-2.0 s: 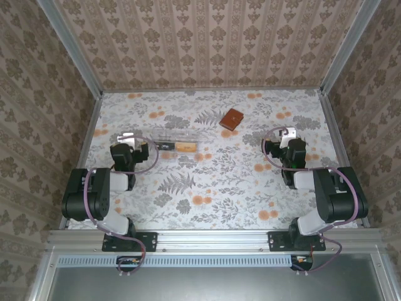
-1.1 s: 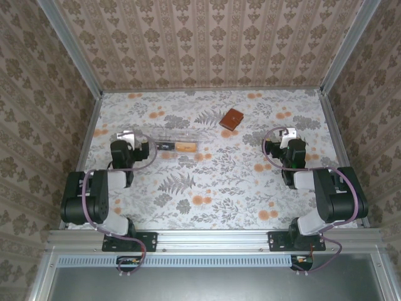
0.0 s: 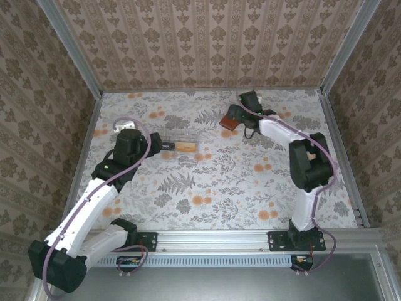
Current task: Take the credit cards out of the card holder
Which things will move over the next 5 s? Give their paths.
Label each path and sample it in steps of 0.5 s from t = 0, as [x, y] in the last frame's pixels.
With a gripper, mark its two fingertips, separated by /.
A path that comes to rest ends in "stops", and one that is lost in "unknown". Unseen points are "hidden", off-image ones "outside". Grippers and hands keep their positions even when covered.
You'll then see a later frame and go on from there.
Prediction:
brown leather card holder: [232, 119] [232, 119] [231, 119] [230, 135] [229, 154] [228, 173] [228, 180] [227, 179] [222, 184] [223, 183] [224, 181]
robot's left gripper: [131, 144]/[154, 137] [141, 147]/[164, 144] [142, 147]/[166, 144] [143, 147]/[166, 144] [156, 151]/[180, 151] [160, 161]/[183, 161] [155, 164]/[177, 162] [164, 165]/[184, 164] [190, 177]/[198, 175] [197, 176]/[203, 175] [194, 175]/[200, 173]
robot's right gripper: [234, 113]/[253, 119] [227, 118]/[246, 123] [224, 115]/[240, 118] [227, 132]/[240, 134] [223, 171]/[236, 168] [228, 175]/[237, 172] [228, 179]/[235, 176] [232, 177]/[232, 177] [225, 177]/[225, 177] [219, 183]/[229, 180] [223, 181]/[231, 179]

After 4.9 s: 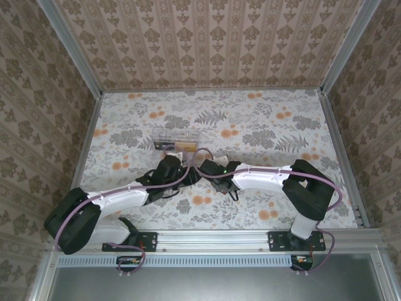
brown leather card holder: [224, 181] [224, 181] [225, 182] [225, 182] [223, 182] [229, 184] [226, 185] [228, 185] [234, 187] stops
robot's left gripper: [194, 174]/[200, 173] [194, 175]/[200, 173] [194, 176]/[200, 174] [197, 178]/[203, 177] [211, 178]/[213, 177] [210, 177]/[219, 176] [200, 170]/[215, 169] [204, 173]/[215, 173] [218, 175]/[225, 176] [222, 173]/[228, 174] [232, 185]/[236, 186]
robot's right gripper: [223, 182]/[231, 179] [222, 179]/[232, 176] [227, 178]/[233, 177] [229, 176]/[230, 176] [226, 179]/[226, 179] [236, 176]/[237, 176] [227, 170]/[228, 169] [248, 176]/[249, 176] [254, 182]/[254, 182] [257, 180]/[257, 180] [256, 180]/[257, 180]

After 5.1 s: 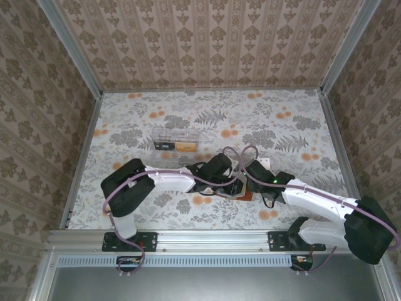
robot's left gripper: [238, 187]/[241, 188] [241, 189]/[243, 190] [234, 190]/[236, 191] [221, 178]/[223, 179] [218, 184]/[220, 185] [219, 184]/[221, 185] [219, 185]/[220, 185] [215, 186]/[216, 186] [217, 180]/[218, 180] stops
robot's right gripper: [255, 180]/[258, 180] [251, 176]/[255, 176] [244, 180]/[245, 180] [240, 181]/[245, 183] [234, 182]/[238, 183] [233, 183]/[237, 184] [236, 181]/[236, 181] [240, 180]/[241, 180] [236, 182]/[239, 183] [232, 181]/[237, 183] [231, 184]/[235, 185]

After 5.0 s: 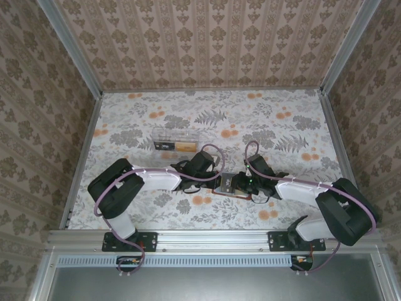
black credit card: [227, 182] [227, 182] [228, 182] [230, 182] [233, 183] [233, 184] [234, 184] [234, 184] [242, 182] [242, 173] [242, 167]
robot's left gripper: [218, 181]/[219, 182] [218, 181]/[219, 181] [220, 179]/[221, 179] [220, 179]/[220, 179] [219, 179]/[219, 179] [224, 183]/[225, 183] [225, 183]/[225, 183] [225, 184]/[225, 184] [224, 183]/[224, 183] [220, 178]/[225, 179] [175, 160]/[196, 161]
robot's right gripper: [231, 184]/[235, 185] [233, 183]/[234, 183] [233, 183]/[234, 183] [233, 183]/[234, 183] [239, 185]/[239, 185] [239, 186]/[239, 186] [237, 184]/[241, 187] [238, 184]/[239, 185] [245, 183]/[246, 183] [255, 181]/[256, 181] [230, 157]/[230, 157]

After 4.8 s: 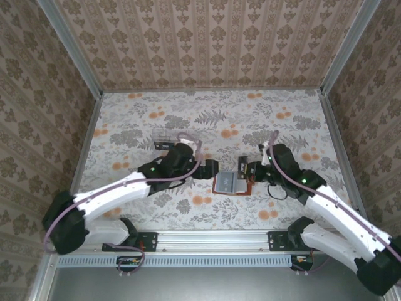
robot's left gripper: [196, 163]/[216, 165] [144, 165]/[166, 162] [124, 181]/[146, 176] [119, 184]/[142, 178] stops
robot's right gripper: [246, 169]/[247, 169] [197, 146]/[197, 146] [167, 143]/[167, 142] [165, 146]/[165, 145] [166, 144]/[166, 144] [166, 147]/[166, 147] [166, 148]/[166, 140] [166, 145]/[167, 138] [168, 146]/[169, 139] [166, 144]/[167, 135] [170, 138]/[172, 129]

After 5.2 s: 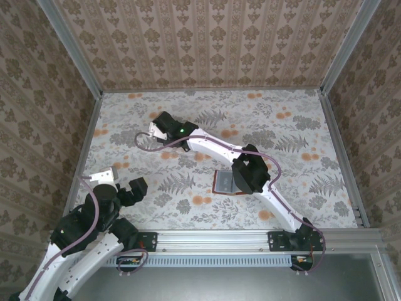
robot's left gripper: [119, 184]/[142, 179] [123, 183]/[144, 179] [143, 180]/[164, 177] [173, 179]/[193, 179] [199, 174]/[210, 175] [214, 176]/[222, 176] [217, 178]/[225, 179] [218, 180]/[226, 181] [216, 180]/[222, 181] [218, 180]/[224, 181] [218, 182]/[225, 183]
robot's right gripper: [170, 137]/[172, 128] [168, 141]/[172, 131] [191, 146]/[199, 140] [229, 173]/[232, 173] [243, 181]/[244, 181] [240, 180]/[242, 180] [240, 180]/[242, 180] [240, 180]/[242, 180] [237, 175]/[240, 176] [246, 178]/[248, 179] [247, 183]/[249, 183]

